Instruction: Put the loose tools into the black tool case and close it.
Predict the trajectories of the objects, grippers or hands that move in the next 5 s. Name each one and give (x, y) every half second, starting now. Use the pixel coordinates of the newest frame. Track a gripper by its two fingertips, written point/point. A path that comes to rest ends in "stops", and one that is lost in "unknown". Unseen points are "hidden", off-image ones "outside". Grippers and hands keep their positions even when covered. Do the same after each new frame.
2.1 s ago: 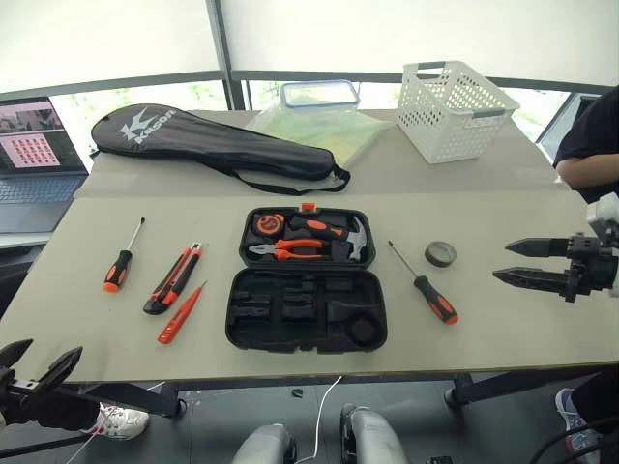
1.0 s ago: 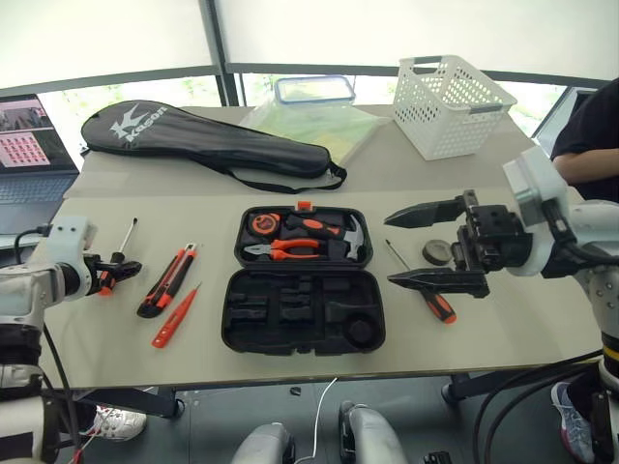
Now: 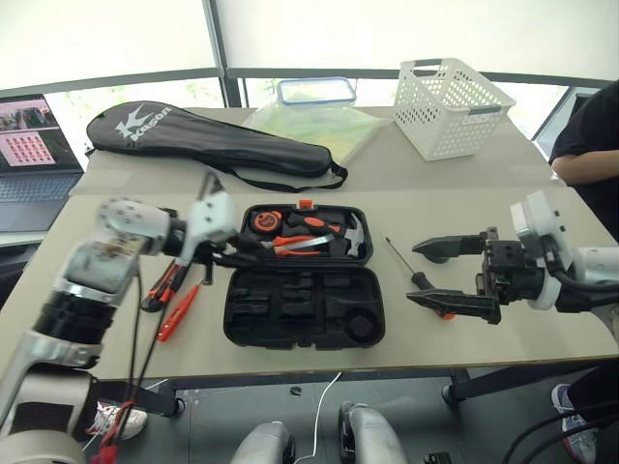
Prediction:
small black and orange screwdriver: (276, 248) (291, 264) (295, 272) (297, 276) (296, 276) (295, 279) stops
large black and orange screwdriver: (426, 286) (426, 286) (426, 286) (426, 286) (426, 286) (426, 286) (426, 286) (426, 286) (426, 286) (428, 272) (366, 270)
left gripper: (268, 247)/(264, 261) (285, 262)/(282, 273) (290, 270)/(287, 280) (288, 273)/(285, 283) (283, 274)/(281, 283) (286, 275)/(284, 282) (287, 270)/(286, 279) (278, 230)/(279, 259) (277, 226)/(278, 271) (279, 238)/(279, 287) (256, 263)/(253, 313)
right gripper: (411, 249)/(406, 295) (412, 251)/(405, 297) (413, 251)/(403, 297) (412, 248)/(401, 294) (411, 244)/(399, 290) (411, 245)/(399, 291) (414, 247)/(401, 291) (443, 266)/(421, 300) (461, 292)/(431, 309) (451, 284)/(428, 294) (389, 274)/(381, 287)

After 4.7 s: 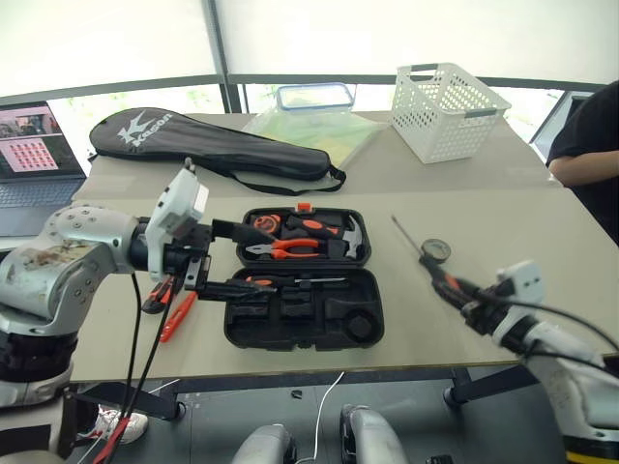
large black and orange screwdriver: (429, 262) (323, 276) (320, 285) (317, 292) stops
orange voltage tester pen: (180, 314) (180, 314) (180, 314) (180, 314) (180, 314) (180, 314) (180, 314) (180, 314) (180, 312) (179, 300) (178, 288)
left gripper: (277, 241)/(277, 290) (243, 277)/(237, 329) (231, 270)/(227, 320) (221, 263)/(220, 313) (220, 262)/(220, 311) (221, 261)/(223, 310) (131, 307)/(155, 342) (92, 331)/(131, 355) (144, 313)/(179, 331) (161, 298)/(182, 311) (177, 282)/(186, 292)
right gripper: (451, 277)/(434, 285) (348, 272)/(345, 288) (340, 270)/(339, 300) (330, 263)/(329, 304) (318, 278)/(316, 293) (312, 284)/(311, 292) (329, 265)/(334, 299) (342, 249)/(349, 300) (345, 249)/(345, 299) (352, 261)/(354, 312) (359, 273)/(363, 324)

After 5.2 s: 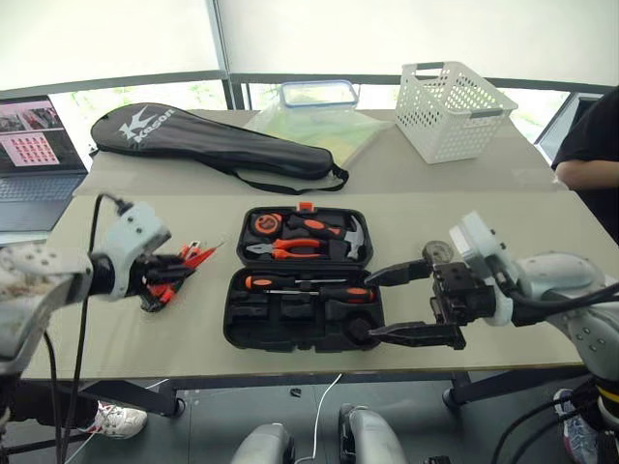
orange voltage tester pen: (188, 265) (223, 280) (258, 295) (272, 301) stops
left gripper: (186, 260)/(194, 271) (222, 275)/(225, 286) (257, 289)/(256, 300) (270, 288)/(267, 304) (266, 271)/(264, 297) (273, 286)/(268, 299) (274, 291)/(271, 299) (280, 294)/(278, 299) (274, 297)/(272, 303) (251, 296)/(250, 303) (147, 290)/(175, 303)
right gripper: (364, 281)/(368, 333) (366, 281)/(368, 333) (369, 281)/(367, 333) (369, 279)/(364, 330) (368, 279)/(363, 330) (368, 280)/(363, 331) (369, 282)/(364, 332) (369, 283)/(365, 334) (367, 283)/(362, 333) (356, 275)/(355, 323) (345, 266)/(348, 315)

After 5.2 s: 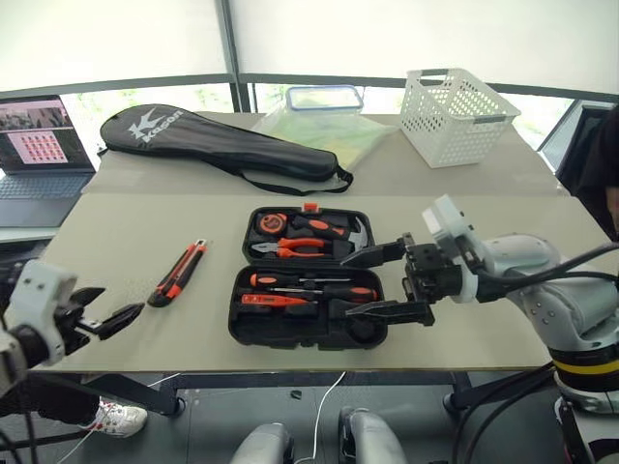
orange and black utility knife: (172, 278) (172, 277) (202, 241) (248, 278) (286, 325) (286, 327) (287, 328) (289, 328) (290, 328) (286, 329) (283, 329)
left gripper: (105, 288)/(145, 304) (147, 285)/(175, 299) (182, 246)/(195, 266) (227, 275)/(229, 296) (265, 313)/(257, 334) (270, 298)/(264, 330) (272, 300)/(268, 328) (271, 325)/(268, 331) (264, 259)/(268, 280) (268, 239)/(273, 280) (274, 247)/(277, 298)
right gripper: (340, 263)/(345, 312) (339, 277)/(342, 331) (353, 285)/(356, 338) (358, 292)/(358, 345) (361, 297)/(359, 351) (361, 296)/(359, 348) (362, 296)/(360, 348) (364, 300)/(361, 353) (428, 283)/(413, 323) (457, 256)/(434, 284) (440, 244)/(426, 261)

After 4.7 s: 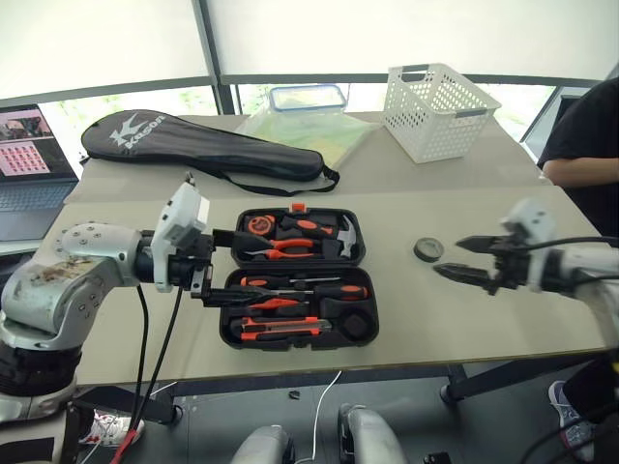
small black and orange screwdriver: (293, 281) (293, 281) (293, 281) (293, 281) (293, 281) (294, 284) (297, 292) (299, 300) stops
large black and orange screwdriver: (317, 292) (317, 292) (317, 292) (317, 292) (317, 292) (320, 295) (327, 303) (333, 311) stops
orange voltage tester pen: (271, 303) (271, 303) (271, 303) (271, 303) (271, 303) (273, 306) (278, 316) (282, 326) stops
orange and black utility knife: (283, 329) (283, 329) (283, 329) (283, 329) (283, 329) (286, 333) (293, 343) (299, 353) stops
black tape roll: (428, 249) (427, 249) (377, 293) (359, 318) (358, 323) (361, 327) (370, 335) (378, 343) stops
black tool case: (305, 279) (305, 279) (305, 279) (305, 279) (305, 279) (306, 282) (311, 290) (315, 297) stops
left gripper: (273, 246)/(277, 295) (274, 249)/(277, 300) (271, 278)/(267, 334) (270, 288)/(264, 344) (261, 283)/(255, 337) (241, 283)/(245, 321) (240, 300)/(241, 325) (238, 317)/(238, 328) (217, 281)/(232, 287) (229, 253)/(241, 258) (244, 253)/(246, 258)
right gripper: (456, 244)/(432, 268) (429, 244)/(421, 256) (380, 293)/(377, 305) (360, 320)/(357, 334) (359, 304)/(361, 334) (377, 277)/(379, 308) (386, 291)/(387, 312) (395, 306)/(396, 315) (403, 264)/(390, 277) (393, 231)/(370, 246) (366, 241)/(362, 248)

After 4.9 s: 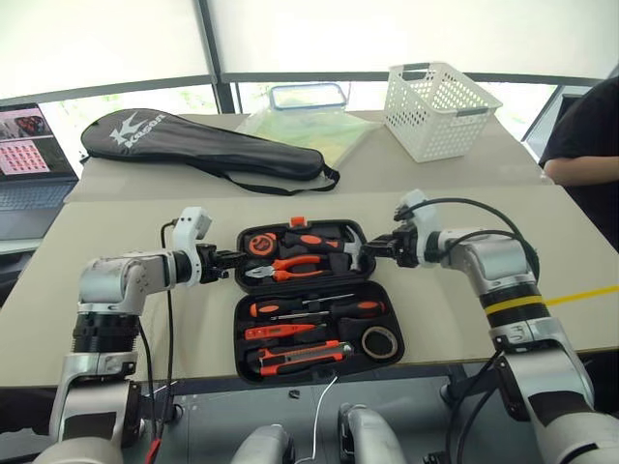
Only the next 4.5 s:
orange and black utility knife: (300, 357) (301, 351) (300, 322) (300, 294) hidden hidden hidden hidden hidden hidden
black tape roll: (379, 343) (378, 335) (376, 310) (373, 284) hidden hidden hidden hidden hidden hidden
black tool case: (314, 300) (314, 294) (318, 281) (322, 268) (327, 275) (332, 278) (336, 282) stops
left gripper: (245, 254)/(248, 259) (239, 249)/(241, 255) (233, 249)/(241, 258) (227, 248)/(241, 261) (238, 237)/(247, 246) (274, 234)/(275, 238) (304, 240)/(304, 244) (318, 266)/(317, 272) (325, 275)/(323, 280) (332, 275)/(330, 280)
right gripper: (366, 243)/(361, 249) (368, 237)/(365, 243) (386, 241)/(381, 250) (404, 245)/(398, 258) (398, 304)/(392, 312) (391, 309)/(391, 314) (403, 276)/(403, 280) (394, 286)/(394, 290) (385, 308)/(385, 312) (381, 307)/(381, 312)

